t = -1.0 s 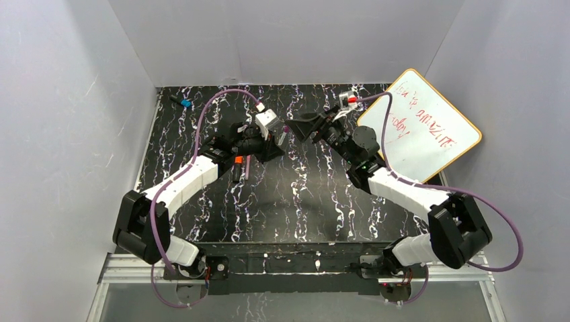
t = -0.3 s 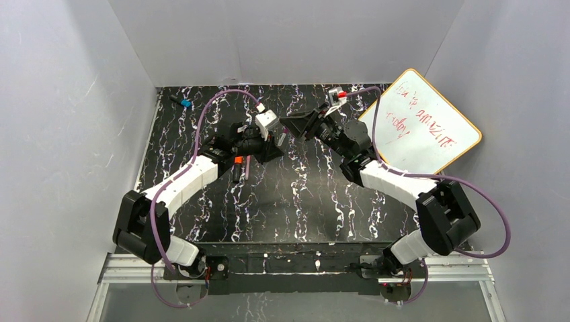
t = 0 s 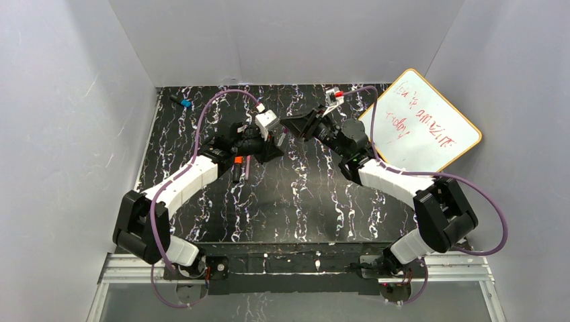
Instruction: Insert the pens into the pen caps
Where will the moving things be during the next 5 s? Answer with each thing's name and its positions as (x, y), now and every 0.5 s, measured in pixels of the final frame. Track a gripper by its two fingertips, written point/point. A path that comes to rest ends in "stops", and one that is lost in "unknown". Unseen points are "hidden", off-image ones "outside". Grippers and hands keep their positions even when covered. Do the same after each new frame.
white pen with magenta cap: (280, 141) (280, 141) (279, 137) (275, 141) (270, 143) (266, 139) (265, 137) (265, 137) (264, 135) (261, 132) (258, 128)
robot's left gripper: (283, 152)/(284, 152) (282, 153)/(283, 153) (280, 147)/(281, 147) (274, 152)/(275, 153) (267, 155)/(268, 155) (266, 147)/(267, 148) (273, 145)/(274, 146) (273, 146)/(274, 146) (271, 144)/(272, 145) (260, 135)/(261, 135) (265, 103)/(265, 104)
robot's right gripper: (281, 119)/(286, 117) (282, 119)/(284, 119) (283, 116)/(285, 115) (280, 123)/(281, 123) (273, 127)/(274, 127) (270, 122)/(271, 122) (262, 120)/(264, 119) (261, 120)/(263, 119) (263, 119)/(264, 118) (273, 122)/(275, 122) (258, 169)/(258, 169)

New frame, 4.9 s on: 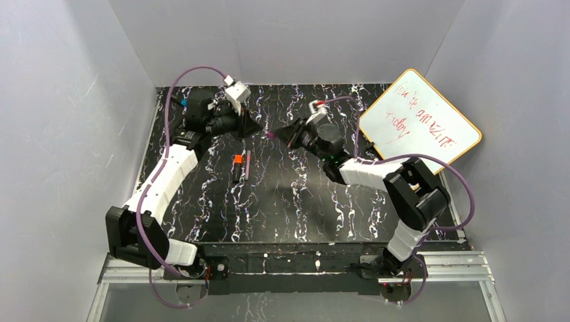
white pen with magenta cap: (257, 130) (261, 116) hidden hidden hidden hidden (256, 173) stops
robot's left gripper: (262, 124)/(263, 125) (265, 109)/(266, 110) (271, 154)/(272, 154) (255, 140)/(256, 140) (257, 143)/(259, 143) (251, 157)/(252, 157) (253, 174)/(255, 174) (256, 166)/(262, 166) (242, 125)/(267, 129) (204, 115)/(230, 115) (203, 117)/(229, 117)
robot's right gripper: (271, 132)/(272, 132) (259, 179)/(259, 179) (283, 173)/(292, 170) (296, 177)/(306, 175) (299, 177)/(309, 175) (299, 178)/(309, 176) (299, 179)/(309, 176) (299, 179)/(309, 177) (294, 167)/(311, 164) (296, 129)/(318, 125) (304, 127)/(328, 123)

